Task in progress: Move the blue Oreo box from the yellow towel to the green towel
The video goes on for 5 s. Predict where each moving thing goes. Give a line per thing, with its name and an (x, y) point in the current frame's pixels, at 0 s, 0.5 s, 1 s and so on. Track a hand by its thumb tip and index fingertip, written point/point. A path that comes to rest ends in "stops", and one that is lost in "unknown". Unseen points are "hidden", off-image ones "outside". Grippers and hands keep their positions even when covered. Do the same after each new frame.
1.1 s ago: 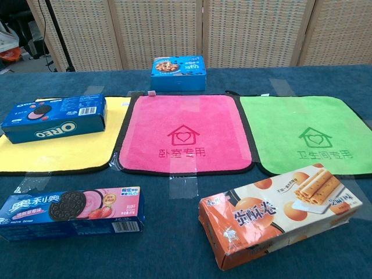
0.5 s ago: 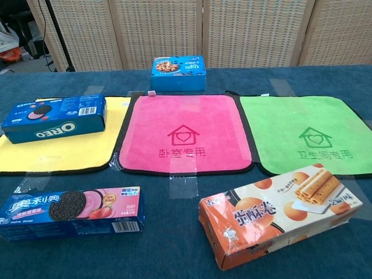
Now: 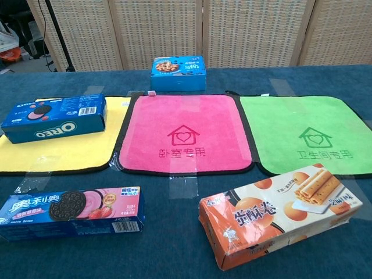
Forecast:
blue Oreo box: (55, 118) (55, 118) (57, 118) (97, 118) (151, 121) (183, 124) (195, 126) stops
left robot hand: outside outside (10, 92)/(15, 102) (56, 88)/(58, 98) (111, 85)/(116, 94) (121, 78)/(118, 64) (101, 69)/(84, 26) outside outside outside outside
right robot hand: outside outside outside outside outside outside outside outside (254, 110)/(190, 58) (163, 94)/(139, 94) (136, 107)/(127, 120)

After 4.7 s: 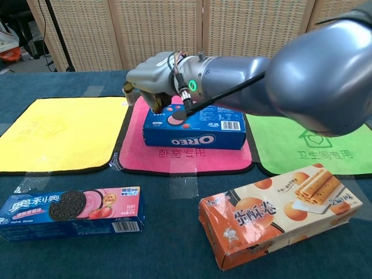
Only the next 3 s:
blue Oreo box: (195, 126) (195, 126) (202, 126) (238, 122) (293, 117) (326, 116) (327, 116)
right robot hand: (142, 92)/(131, 104) (132, 117)/(124, 131) (147, 125)/(141, 137) (188, 117)/(189, 133) (238, 107)/(242, 126) (269, 82)/(258, 88) (267, 55)/(234, 38)

